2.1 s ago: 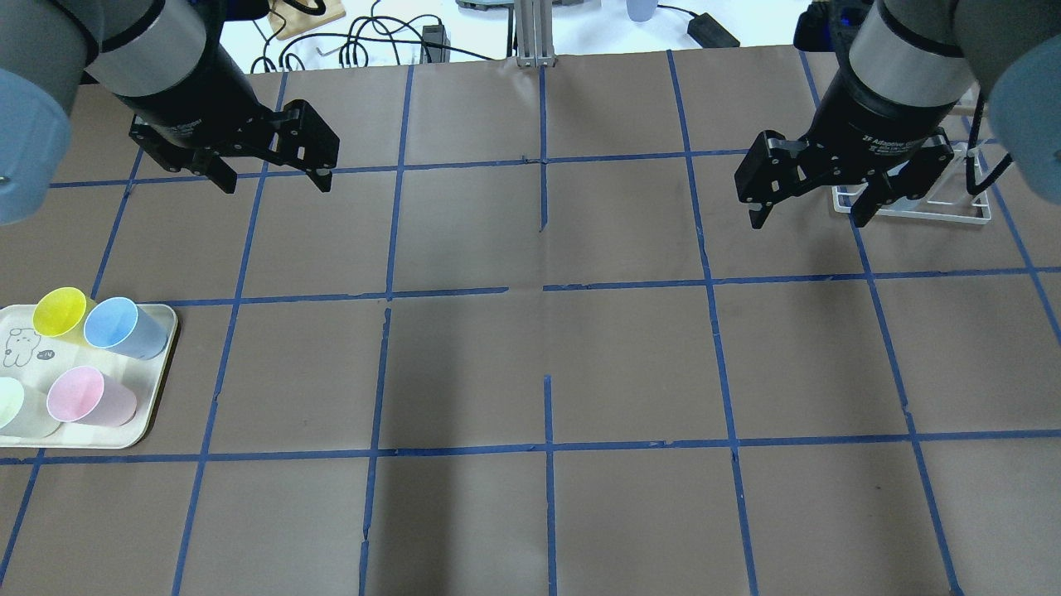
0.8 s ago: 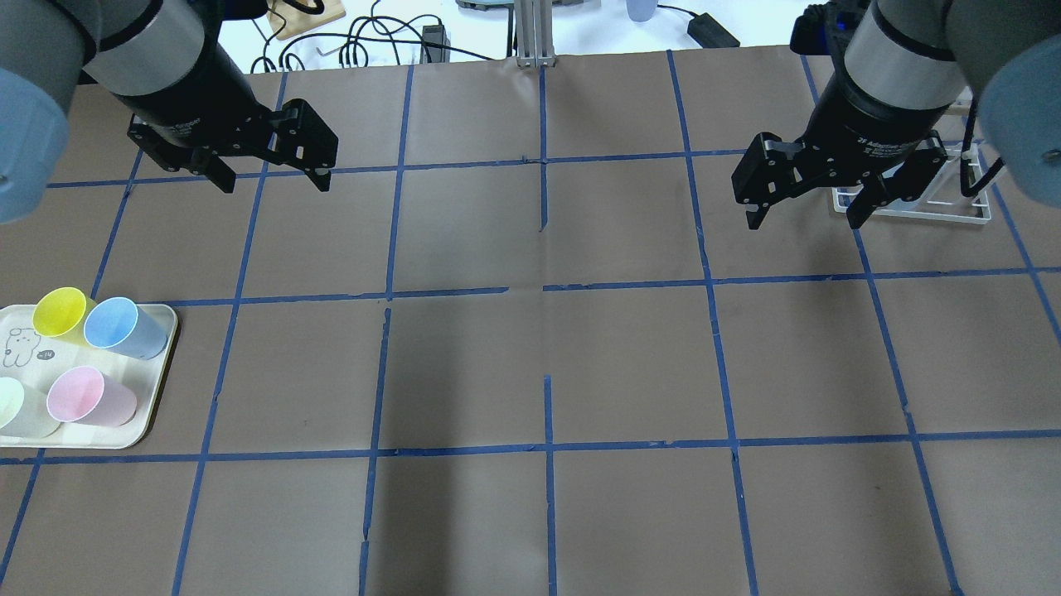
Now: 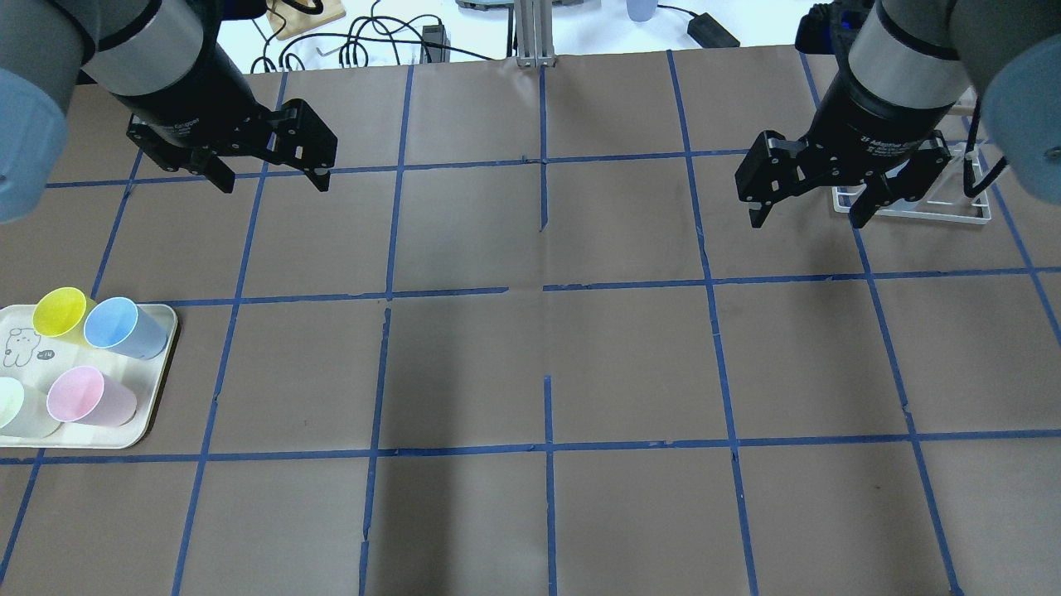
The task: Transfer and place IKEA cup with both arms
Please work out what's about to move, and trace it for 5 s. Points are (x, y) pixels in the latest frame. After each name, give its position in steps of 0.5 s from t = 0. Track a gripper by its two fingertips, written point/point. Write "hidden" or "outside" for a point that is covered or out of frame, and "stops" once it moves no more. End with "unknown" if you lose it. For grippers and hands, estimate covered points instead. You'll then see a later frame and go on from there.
robot's right gripper: (759, 220)/(852, 220) (781, 215)/(873, 219) (817, 193)/(903, 190) (880, 162)/(956, 149) (909, 154)/(977, 133) (908, 164)/(970, 142) (900, 175)/(959, 153) (893, 181)/(950, 160) (892, 180)/(947, 160) (893, 181)/(944, 163) (896, 183)/(940, 167)

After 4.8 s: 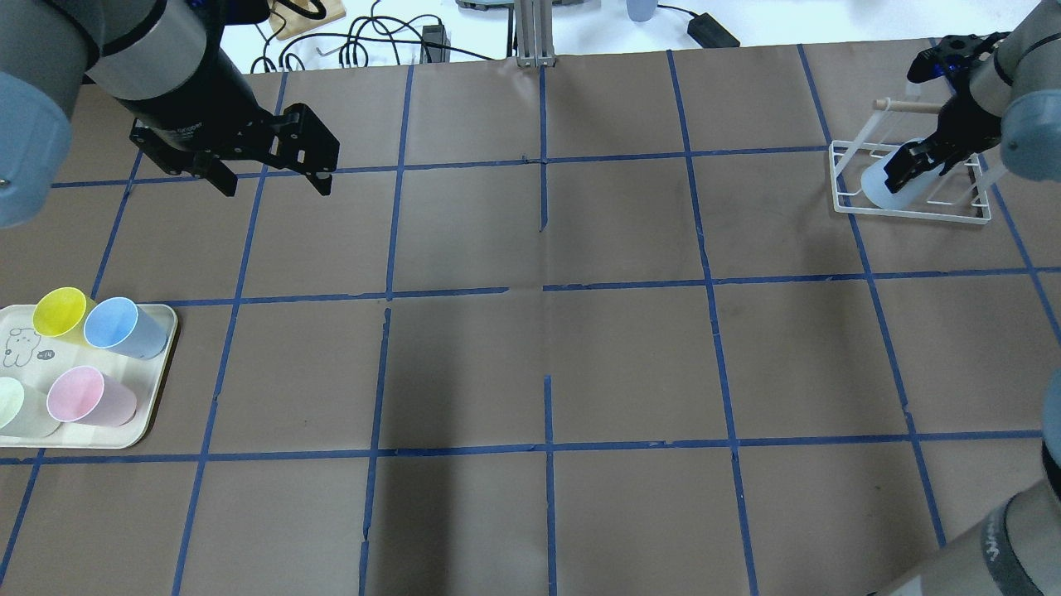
light blue cup: (899, 177) (901, 179) (904, 180) (912, 174) (931, 165) (951, 155) (911, 146) (804, 137) (718, 115) (650, 84) (611, 78)
robot's left gripper: (238, 189)/(324, 188) (238, 190)/(325, 189) (238, 189)/(324, 188) (237, 187)/(324, 186) (238, 188)/(324, 186) (227, 193)/(311, 187) (235, 219)/(305, 201) (283, 230)/(326, 198) (377, 207)/(392, 153) (469, 179)/(468, 113) (511, 135)/(504, 60)
robot's right gripper: (895, 183)/(941, 166) (897, 181)/(940, 166) (900, 181)/(940, 166) (907, 175)/(948, 160) (928, 167)/(972, 150) (950, 159)/(998, 140) (927, 150)/(973, 132) (799, 146)/(830, 147) (704, 103)/(721, 131) (644, 56)/(649, 107) (618, 61)/(620, 117)

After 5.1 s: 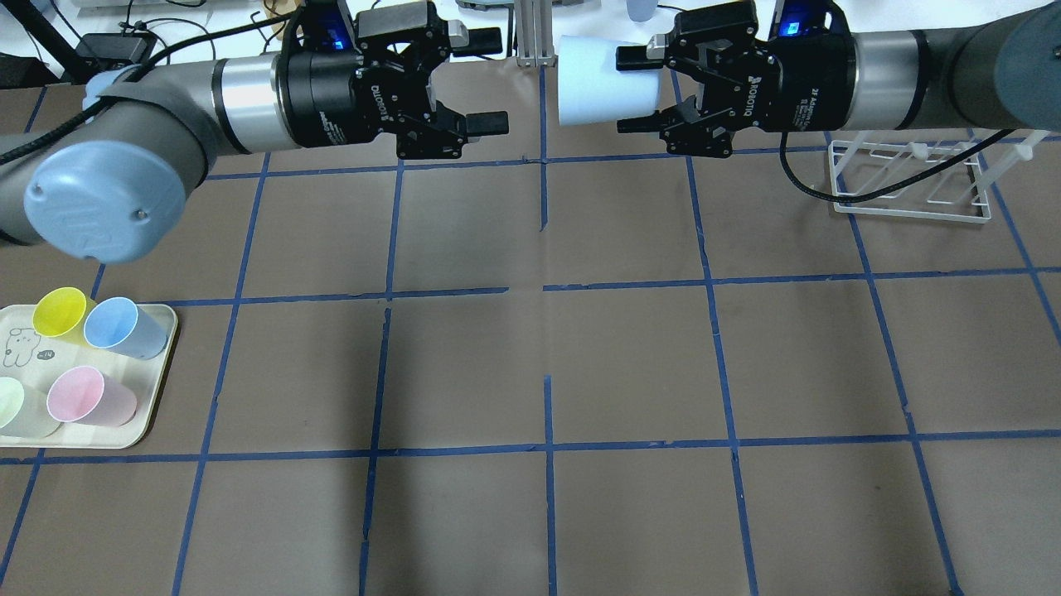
light blue cup: (607, 81) (586, 85) (576, 86) (577, 83) (575, 86) (567, 86) (516, 106) (419, 152) (284, 187) (91, 208) (12, 223)
robot's left gripper: (512, 120)/(506, 44) (535, 77)/outside (562, 82)/outside (563, 78)/(575, 15) (571, 58)/(575, 42) (571, 51)/(572, 47) (543, 57)/(545, 54) (442, 125)/(445, 123) (309, 173)/(313, 173) (121, 200)/(125, 200) (18, 218)/(21, 219)
robot's right gripper: (614, 63)/(617, 119) (592, 67)/(595, 124) (582, 68)/(586, 126) (583, 64)/(586, 123) (583, 63)/(586, 123) (597, 42)/(600, 131) (639, 51)/(644, 137) (702, 80)/(724, 160) (741, 152)/(802, 205) (772, 205)/(861, 227) (756, 229)/(849, 239)

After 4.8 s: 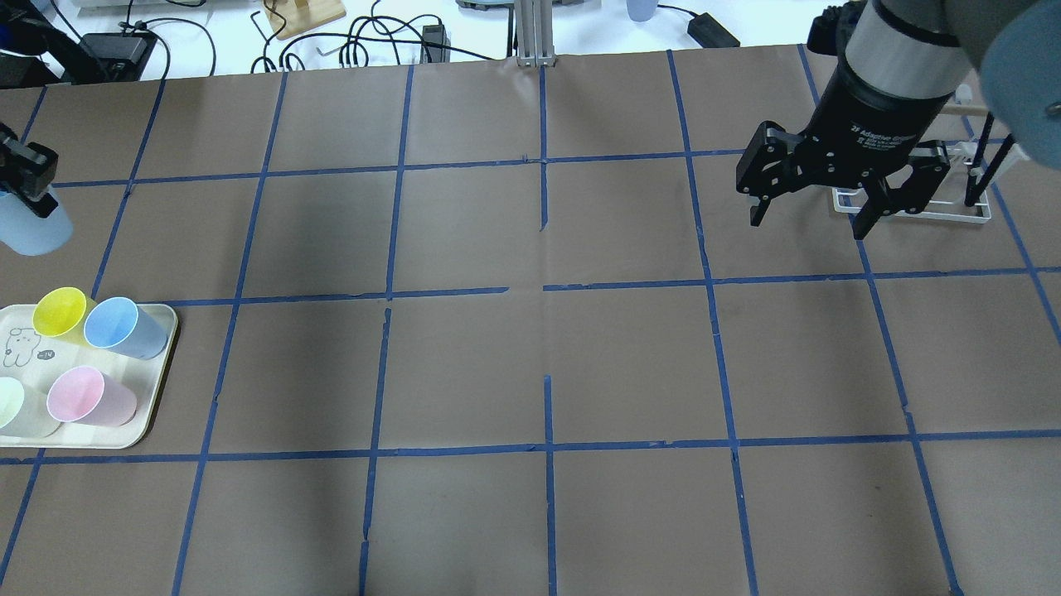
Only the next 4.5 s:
light blue cup: (20, 217) (0, 238) (0, 277) (0, 311) (11, 333) stops
robot's left gripper: (42, 210)/(45, 211) outside outside outside/(1, 312) (0, 327)/(13, 331) outside outside/(13, 263) (41, 193)/(117, 209) (193, 194)/(282, 204) (259, 206)/(346, 211)

